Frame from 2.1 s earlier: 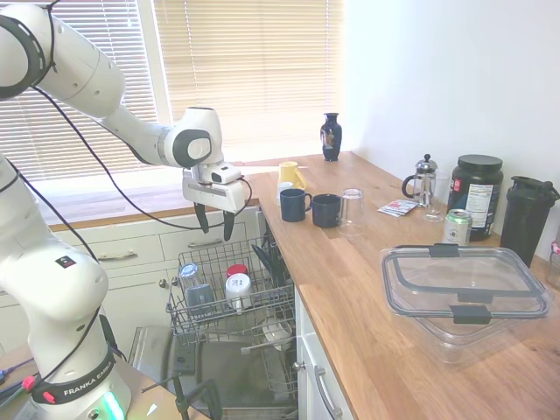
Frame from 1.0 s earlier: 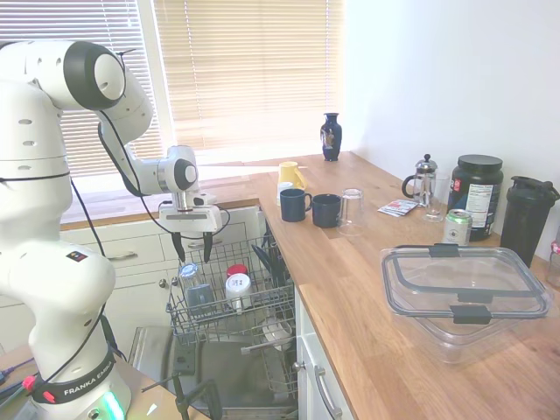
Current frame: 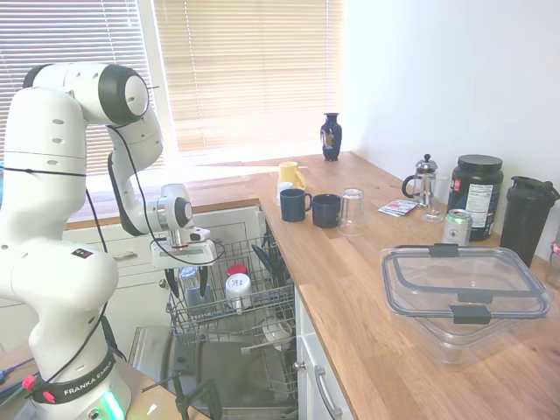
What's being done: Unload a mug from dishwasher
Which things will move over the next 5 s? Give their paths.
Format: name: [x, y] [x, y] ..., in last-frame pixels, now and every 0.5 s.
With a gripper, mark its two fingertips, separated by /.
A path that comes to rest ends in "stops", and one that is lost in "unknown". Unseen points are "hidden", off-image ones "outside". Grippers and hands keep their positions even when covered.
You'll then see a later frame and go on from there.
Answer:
gray-blue mug: [200, 301] [200, 301] [200, 301] [200, 301] [200, 301] [202, 301] [202, 300] [202, 299] [204, 286] [213, 275] [221, 264]
gripper: [204, 293]/[180, 295] [210, 294]/[186, 297] [210, 300]/[186, 303] [215, 305]/[190, 308] [216, 305]/[192, 308] [215, 308]/[198, 311] [210, 308]/[205, 309] [208, 306]/[205, 307] [208, 294]/[205, 294] [211, 271]/[208, 272] [222, 250]/[219, 251]

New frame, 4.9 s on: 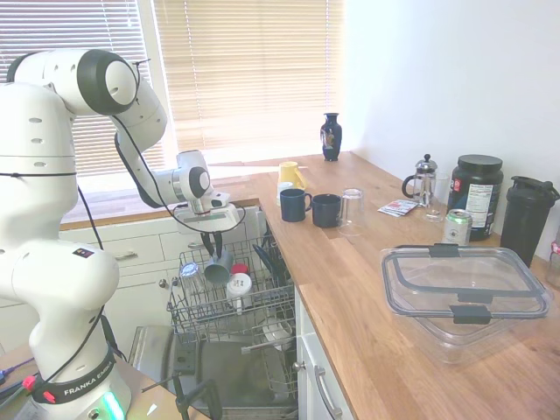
gray-blue mug: [219, 267] [228, 250] [238, 234] [242, 249] [260, 237] [266, 231] [266, 228] [270, 225] [276, 222] [284, 222] [293, 225]
gripper: [218, 258]/[215, 258] [229, 225]/[226, 225] [242, 217]/[239, 217] [246, 234]/[243, 233] [264, 223]/[261, 222] [275, 217]/[272, 216] [281, 215]/[278, 215] [288, 212]/[285, 212] [296, 212]/[293, 212] [307, 217]/[305, 216] [316, 223]/[313, 222]

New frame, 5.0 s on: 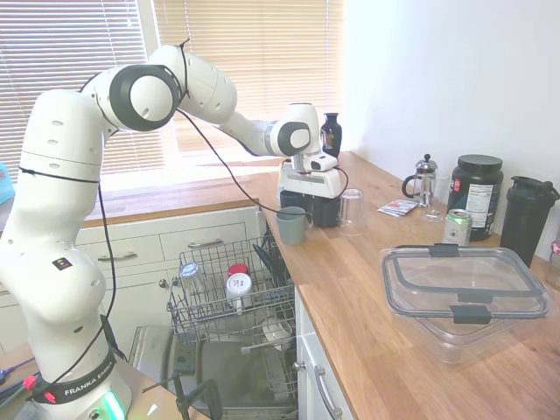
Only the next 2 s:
gray-blue mug: [293, 225] [300, 228] [304, 228] [307, 227] [310, 227]
gripper: [316, 223]/[313, 222] [323, 223]/[321, 223] [327, 224]/[325, 223] [331, 224]/[329, 223] [338, 222]/[330, 220]

